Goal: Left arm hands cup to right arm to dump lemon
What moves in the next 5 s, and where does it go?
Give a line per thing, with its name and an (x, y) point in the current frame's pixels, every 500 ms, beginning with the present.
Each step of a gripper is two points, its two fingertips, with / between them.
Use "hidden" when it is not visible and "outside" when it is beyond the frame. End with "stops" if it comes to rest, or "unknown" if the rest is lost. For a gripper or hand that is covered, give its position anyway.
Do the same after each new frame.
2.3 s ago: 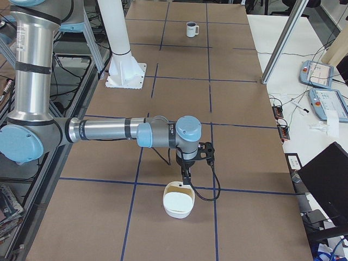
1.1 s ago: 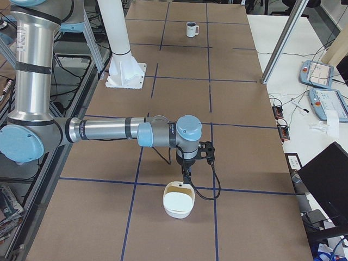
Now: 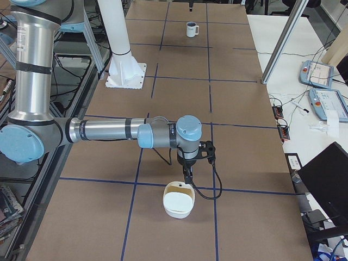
white mug: (192, 29) (192, 29) (192, 29) (194, 28) (197, 26) (200, 26) (202, 31) (203, 38) (203, 44) (204, 51) (201, 57)
robot's left gripper: (192, 9)/(191, 14) (191, 20)/(190, 25) (191, 25)/(191, 29) (191, 26)/(191, 27) (194, 23)/(194, 23) (198, 23)/(198, 24) (200, 28)/(200, 28) (197, 41)/(197, 41) (199, 46)/(199, 47) (201, 50)/(202, 50) (196, 55)/(197, 55)
robot's right gripper: (185, 162)/(187, 181) (185, 163)/(187, 181) (185, 163)/(187, 181) (184, 163)/(187, 182) (187, 160)/(191, 178) (193, 148)/(201, 163) (202, 122)/(214, 133) (203, 98)/(215, 105) (196, 80)/(207, 85) (186, 62)/(195, 66) (184, 60)/(193, 65)

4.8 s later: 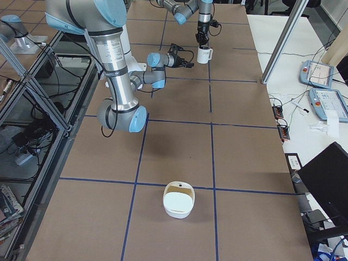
white mug: (204, 55) (197, 60) (193, 62) (191, 61) (189, 61) (190, 63) (193, 66) (198, 73) (200, 88) (195, 107) (189, 129)
robot's left gripper: (199, 53)/(199, 53) (193, 57)/(193, 58) (188, 59)/(188, 59) (184, 58)/(185, 58) (182, 57)/(183, 57) (186, 45)/(192, 48) (191, 42)/(195, 47) (192, 33)/(191, 38) (191, 27)/(190, 33) (189, 30)/(189, 36) (189, 30)/(189, 36)
robot's right gripper: (185, 60)/(193, 65) (184, 61)/(193, 65) (185, 62)/(193, 66) (185, 62)/(194, 66) (186, 62)/(193, 66) (185, 63)/(193, 67) (188, 66)/(195, 71) (193, 72)/(199, 80) (198, 87)/(204, 96) (188, 106)/(194, 118) (175, 138)/(181, 153)

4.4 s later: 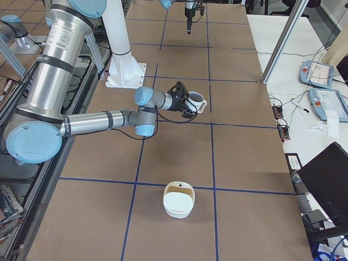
white mug: (196, 103) (190, 124) (184, 146) (179, 163) (180, 162) (182, 160) (182, 161) (181, 164) (180, 166) (179, 168) (178, 170)
yellow-green lemon: hidden hidden hidden (176, 162) (179, 163) (182, 164) hidden hidden hidden hidden (175, 186)
robot's right gripper: (191, 101)/(197, 112) (178, 132)/(184, 145) (170, 154)/(173, 171) (178, 153)/(179, 170) (183, 150)/(181, 165) (185, 148)/(182, 160) (186, 151)/(183, 160) (185, 157)/(182, 161) (184, 161)/(181, 160) (183, 164)/(180, 162) (184, 165)/(181, 162)

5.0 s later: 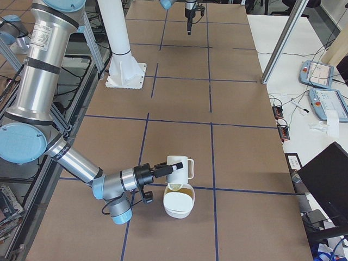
white mug: (178, 170) (178, 168) (178, 167) (178, 165) (176, 165) (178, 162) (189, 152) (211, 132) (218, 113) (217, 95) (216, 77)
robot's left gripper: (190, 31)/(189, 37) (190, 31)/(189, 37) (190, 31)/(189, 37) (190, 31)/(189, 37) (190, 31)/(189, 37) (190, 31)/(189, 37) (190, 31)/(189, 37) (190, 31)/(189, 37) (189, 33)/(188, 39) (190, 37)/(189, 44) (194, 37)/(194, 43)
robot's right gripper: (184, 164)/(181, 162) (185, 165)/(182, 162) (184, 161)/(182, 163) (180, 154)/(179, 164) (176, 151)/(177, 167) (175, 156)/(179, 173) (183, 148)/(189, 164) (201, 131)/(206, 147) (220, 110)/(227, 123) (222, 96)/(231, 104) (213, 77)/(221, 82)

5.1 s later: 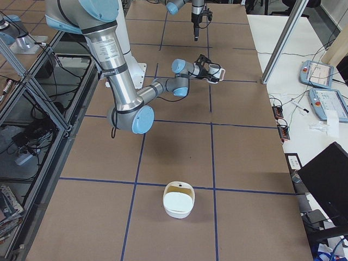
white mug: (215, 73) (210, 68) (205, 64) (201, 61) stops
robot's left gripper: (195, 37)/(196, 42) (198, 37)/(201, 42) (199, 40)/(202, 45) (198, 47)/(201, 51) (197, 50)/(200, 54) (196, 52)/(198, 55) (196, 54)/(197, 56) stops
robot's right gripper: (211, 75)/(218, 80) (202, 67)/(209, 72) (200, 63)/(206, 68) (198, 62)/(204, 67) (197, 61)/(202, 66) (197, 60)/(202, 66) (197, 61)/(202, 66) (196, 61)/(202, 66) stops

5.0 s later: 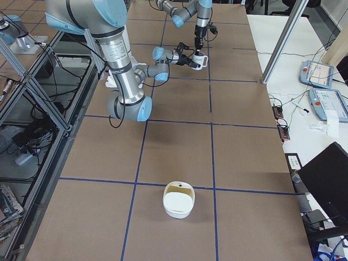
white mug: (200, 61) (203, 56) (207, 51) (211, 47) (204, 35) (196, 26) (195, 27) stops
robot's left gripper: (196, 56)/(196, 56) (201, 56)/(201, 56) (210, 49)/(210, 49) (207, 35)/(207, 35) (201, 24)/(201, 24) (195, 21)/(195, 21) (194, 21)/(194, 21) (193, 22)/(193, 22) (193, 22)/(193, 25) (195, 13)/(193, 18) outside/(192, 3)
robot's right gripper: (194, 62)/(200, 67) (192, 62)/(199, 67) (193, 60)/(199, 65) (204, 60)/(210, 66) (220, 74)/(227, 81) (224, 97)/(231, 108) (221, 114)/(229, 126) (221, 122)/(230, 136) (217, 133)/(226, 147) (213, 142)/(221, 157) (197, 150)/(203, 168)

